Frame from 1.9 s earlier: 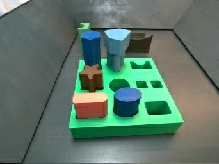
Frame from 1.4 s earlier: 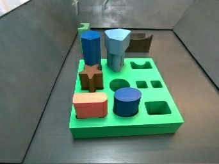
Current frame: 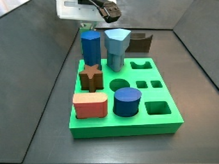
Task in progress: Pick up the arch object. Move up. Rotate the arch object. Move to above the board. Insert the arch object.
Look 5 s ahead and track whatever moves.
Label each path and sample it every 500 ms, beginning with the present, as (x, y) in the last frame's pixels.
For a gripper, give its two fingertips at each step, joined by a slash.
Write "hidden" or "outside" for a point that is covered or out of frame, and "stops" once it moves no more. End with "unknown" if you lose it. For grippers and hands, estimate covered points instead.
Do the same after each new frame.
green arch block: (86, 38) (86, 34) (86, 30) (88, 20) (91, 8) (92, 1) (92, 1) (93, 1) (94, 1) (95, 1) (95, 3)
gripper: (94, 38)/(85, 38) (94, 36)/(85, 36) (94, 33)/(85, 32) (95, 20)/(85, 20) (101, 3)/(90, 3) outside outside outside outside outside outside

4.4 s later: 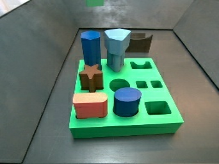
green arch block: (95, 0) (95, 2) (95, 5) (95, 12) (96, 27) (96, 34) (96, 36) stops
gripper: outside outside outside (96, 12)/(96, 9) (97, 30)/(97, 26) (97, 41)/(98, 33) (97, 28)/(98, 20) (98, 22)/(95, 14) (102, 21)/(92, 15) (105, 20)/(89, 16) (107, 19)/(86, 17)

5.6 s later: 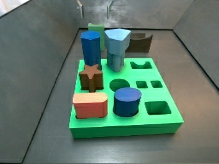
green arch block: (96, 37) (96, 37) (96, 34) (93, 21) (91, 4) hidden hidden hidden hidden hidden hidden
gripper: (107, 19)/(85, 18) (107, 31)/(86, 30) (102, 35)/(93, 35) (99, 19)/(90, 19) outside/(86, 0) outside outside outside outside outside outside

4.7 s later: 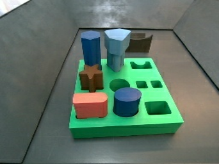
green arch block: hidden hidden (129, 0) (138, 1) (147, 6) (153, 21) (148, 33) (145, 44) (148, 45) (152, 47) (145, 49)
gripper: outside outside outside outside outside (161, 21)/(146, 21) (157, 39)/(144, 38) (152, 45)/(138, 44) (156, 45)/(142, 45) (160, 49)/(147, 48) (153, 50)/(139, 50)

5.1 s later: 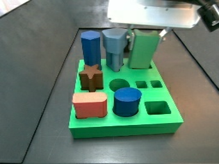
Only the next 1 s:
green arch block: (143, 49) (144, 50) (145, 57)
gripper: (150, 51)/(137, 50) (151, 51)/(138, 51) (151, 59)/(139, 58)

